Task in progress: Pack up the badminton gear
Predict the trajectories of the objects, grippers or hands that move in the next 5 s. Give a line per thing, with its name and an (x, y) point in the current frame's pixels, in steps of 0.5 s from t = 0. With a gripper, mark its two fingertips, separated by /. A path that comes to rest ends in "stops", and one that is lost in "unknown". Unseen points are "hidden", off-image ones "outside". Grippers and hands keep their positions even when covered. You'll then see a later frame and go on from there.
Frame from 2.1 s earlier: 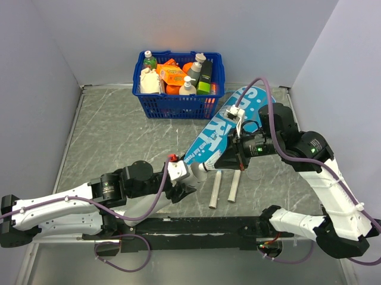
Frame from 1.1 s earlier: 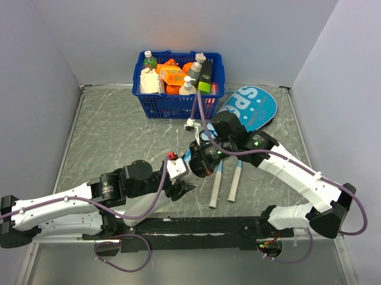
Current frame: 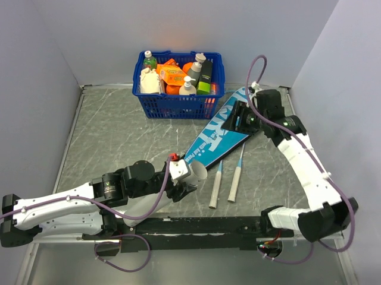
clear plastic tube lid: (254, 173) (254, 173) (254, 173) (254, 173) (254, 173) (255, 172) (254, 164) (237, 149) (216, 155) (205, 166) (202, 172)
robot's right gripper: (222, 126)/(233, 129) (241, 154)/(253, 159) (244, 162)/(253, 167) (245, 166)/(251, 170) (245, 169)/(249, 171) (246, 169)/(246, 169) (251, 156)/(251, 156) (234, 141)/(234, 141) (211, 162)/(211, 162) (202, 172)/(202, 172) (199, 179)/(199, 179)

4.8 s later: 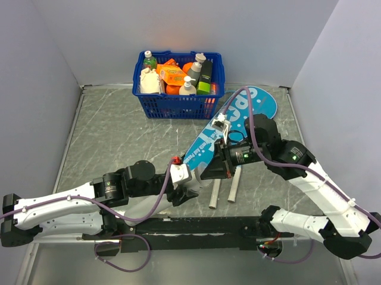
robot's right gripper: (201, 176)/(201, 176) (198, 180)/(198, 180) (197, 181)/(197, 181) (199, 181)/(199, 181) (199, 182)/(199, 182) (199, 183)/(199, 183) (196, 186)/(196, 185) (194, 187)/(195, 184) (189, 182)/(190, 179) (189, 167)/(190, 165) (194, 171)/(196, 169)

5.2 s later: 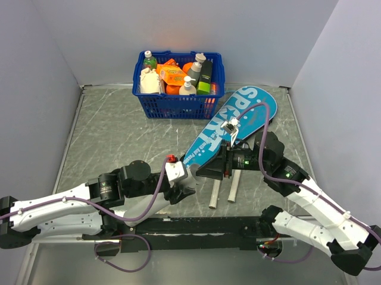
white shuttlecock tube: (163, 195) (162, 190) (140, 168) (121, 155) (103, 149) (99, 150) (94, 151) (92, 151) stops
clear plastic tube lid: (196, 172) (193, 162) hidden hidden hidden (98, 115) (93, 113) stops
robot's left gripper: (190, 174)/(195, 191) (185, 164)/(194, 179) (155, 126)/(168, 136) (122, 117)/(136, 121) (98, 119)/(111, 117) (89, 117)/(107, 113) (169, 100)/(189, 109) (199, 146)/(214, 158) (196, 158)/(210, 171) (199, 160)/(208, 170) (203, 164)/(204, 165)
robot's right gripper: (195, 173)/(196, 170) (194, 162)/(199, 159) (224, 152)/(233, 152) (220, 155)/(230, 155) (213, 156)/(223, 156) (214, 156)/(225, 156) (232, 148)/(245, 152) (251, 156)/(264, 162) (248, 162)/(260, 168) (246, 164)/(259, 170) (246, 165)/(258, 171)

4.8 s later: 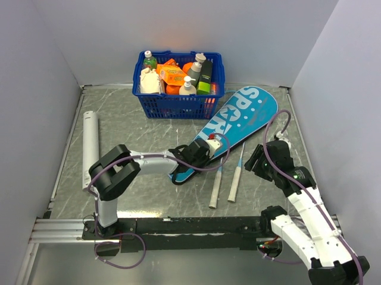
blue racket bag: (227, 132) (226, 130) (225, 130) (225, 130) (225, 131) (226, 130) (226, 127) (227, 126) (226, 127) (226, 127) (229, 123)
badminton racket with white grip: (244, 144) (244, 144) (244, 144) (244, 144) (245, 143) (244, 156) (240, 173) (237, 188) stops
badminton racket with greyish grip: (224, 147) (224, 147) (224, 147) (224, 147) (223, 147) (221, 145) (218, 144) stops
robot's left gripper: (202, 163)/(204, 166) (208, 157)/(209, 158) (203, 151)/(203, 151) (203, 149)/(203, 149) (203, 149)/(203, 149) (204, 148)/(204, 148) (207, 140)/(207, 140) (205, 139)/(205, 139) (204, 140)/(204, 140) (203, 142)/(203, 142) (207, 138)/(207, 138)
robot's right gripper: (246, 164)/(258, 170) (247, 163)/(259, 169) (243, 152)/(252, 157) (241, 151)/(249, 155) (242, 154)/(242, 154) (245, 155)/(245, 155) (240, 184)/(240, 184) (231, 199)/(234, 200) (230, 187)/(239, 191) (234, 183)/(239, 184) (238, 184)/(238, 184)

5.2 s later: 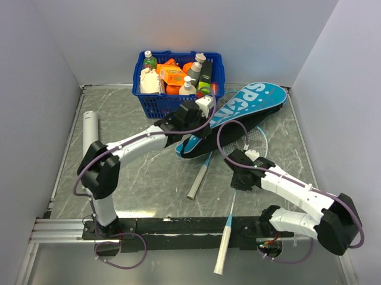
blue racket bag: (232, 119) (239, 110) (241, 111) (232, 122) (231, 124) (234, 122) (231, 133) (224, 144) (222, 149) (226, 149) (229, 147)
badminton racket with white grip: (237, 192) (241, 202) (241, 199) (234, 189) (230, 195) (232, 203) (231, 190) (229, 168) (232, 157) (234, 156) (238, 156)
robot's left gripper: (211, 131)/(211, 131) (209, 115)/(209, 116) (209, 114)/(209, 114) (201, 129)/(201, 129) (204, 135)/(204, 135) (210, 131)/(210, 131) (213, 156)/(213, 156) (208, 174)/(208, 174) (207, 182)/(207, 182) (217, 180)/(217, 180) (220, 180)/(220, 180)
robot's right gripper: (236, 187)/(236, 187) (241, 199)/(241, 199) (242, 195)/(242, 195) (234, 187)/(234, 187) (227, 191)/(227, 191) (234, 204)/(234, 204) (230, 187)/(230, 187) (228, 165)/(228, 165) (227, 152)/(232, 153) (232, 165)/(240, 168) (229, 192)/(238, 194)

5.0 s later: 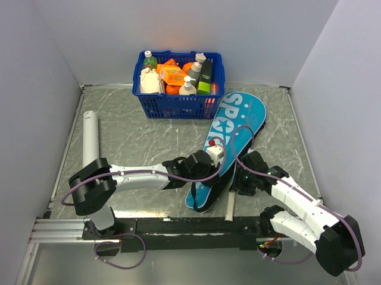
blue racket bag: (229, 147) (228, 147) (228, 147) (228, 147) (229, 147) (231, 152) (233, 156) (234, 157) (234, 157) (232, 157) (230, 155)
robot's left gripper: (220, 180)/(220, 180) (220, 179)/(220, 179) (220, 182)/(220, 182) (223, 182)/(223, 182) (222, 181)/(222, 181) (223, 186)/(223, 186) (229, 195)/(229, 195) (230, 195)/(230, 195) (228, 193)/(228, 193) (225, 195)/(225, 195) (221, 194)/(221, 194)
robot's right gripper: (230, 190)/(238, 192) (229, 196)/(230, 196) (226, 187)/(228, 188) (223, 182)/(227, 184) (221, 181)/(225, 184) (228, 174)/(236, 179) (236, 187)/(240, 189) (237, 191)/(241, 193) (240, 195)/(244, 198) (229, 194)/(233, 197) (221, 190)/(224, 192)

